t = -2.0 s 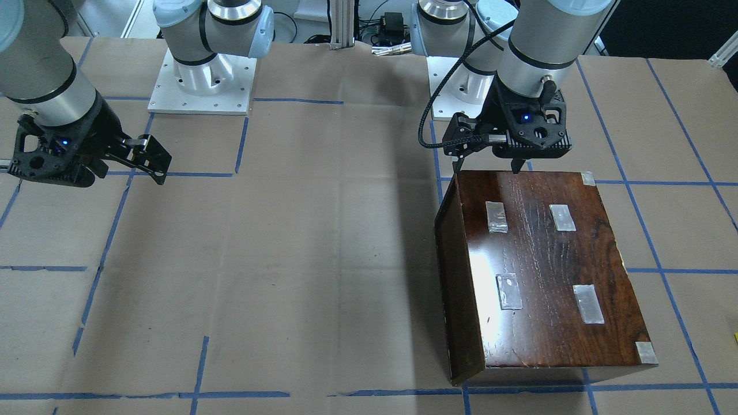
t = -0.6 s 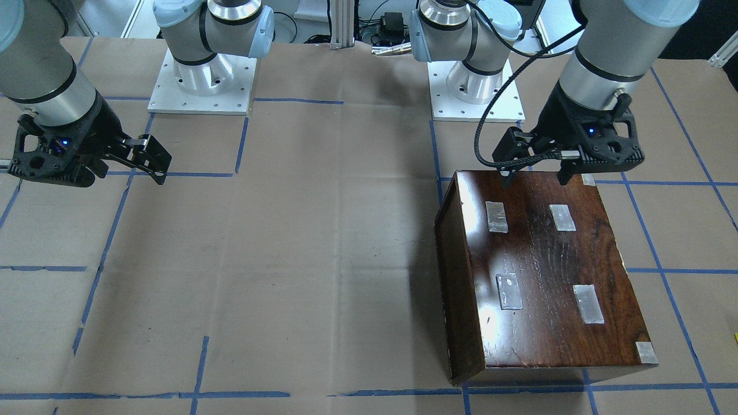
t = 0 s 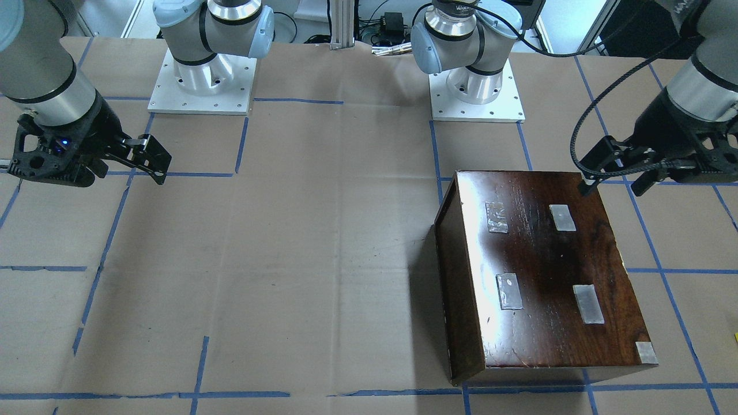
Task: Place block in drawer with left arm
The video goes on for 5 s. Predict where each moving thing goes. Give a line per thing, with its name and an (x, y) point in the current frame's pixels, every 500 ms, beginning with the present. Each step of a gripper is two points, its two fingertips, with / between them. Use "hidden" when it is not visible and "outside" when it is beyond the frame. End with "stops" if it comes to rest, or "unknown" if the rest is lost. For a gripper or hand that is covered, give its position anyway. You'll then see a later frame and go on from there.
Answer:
light wooden drawer: hidden hidden hidden hidden hidden hidden hidden (566, 274) (575, 274) (585, 274) (596, 274)
robot's left gripper: (631, 193)/(582, 193) (671, 206)/(629, 204) (676, 220)/(641, 217) (668, 230)/(633, 224) (653, 240)/(621, 234) (644, 251)/(613, 245) (639, 261)/(609, 256) (641, 267)/(610, 262) (657, 275)/(625, 270) (669, 276)/(636, 272) (684, 273)/(651, 270)

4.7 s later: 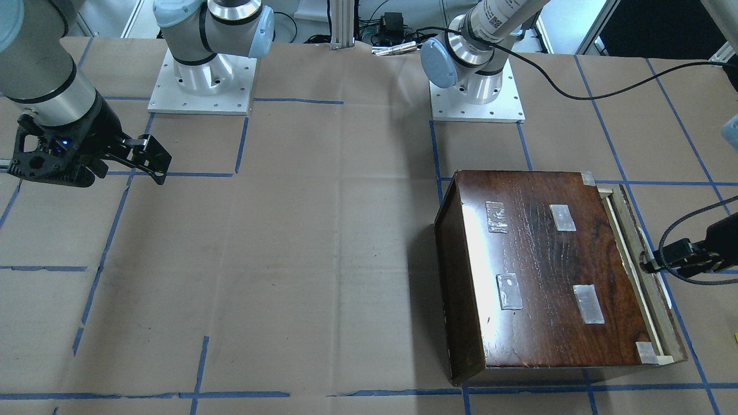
light wooden drawer: (589, 274) (601, 274) (613, 275) (623, 276) stops
robot's left gripper: (678, 275)/(645, 272) (691, 271)/(657, 267) (710, 272)/(675, 268) (721, 273)/(686, 269) outside/(706, 266) outside/(736, 276) outside outside outside outside outside

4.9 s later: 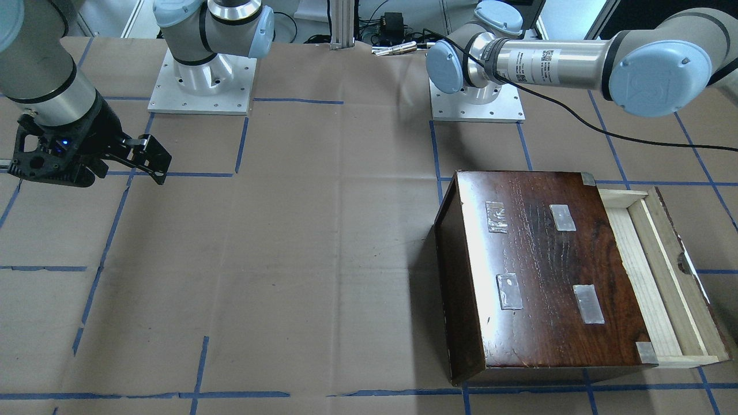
yellow block: hidden hidden (737, 236) (709, 233) (670, 229) (644, 231) (636, 239) (630, 243) stops
robot's left gripper: outside outside outside (724, 221)/(700, 220) (665, 213)/(640, 212) (650, 230)/(626, 230) (643, 235)/(619, 235) (656, 232)/(616, 232) (676, 214)/(632, 214) (657, 184)/(610, 188) (583, 166)/(534, 173)

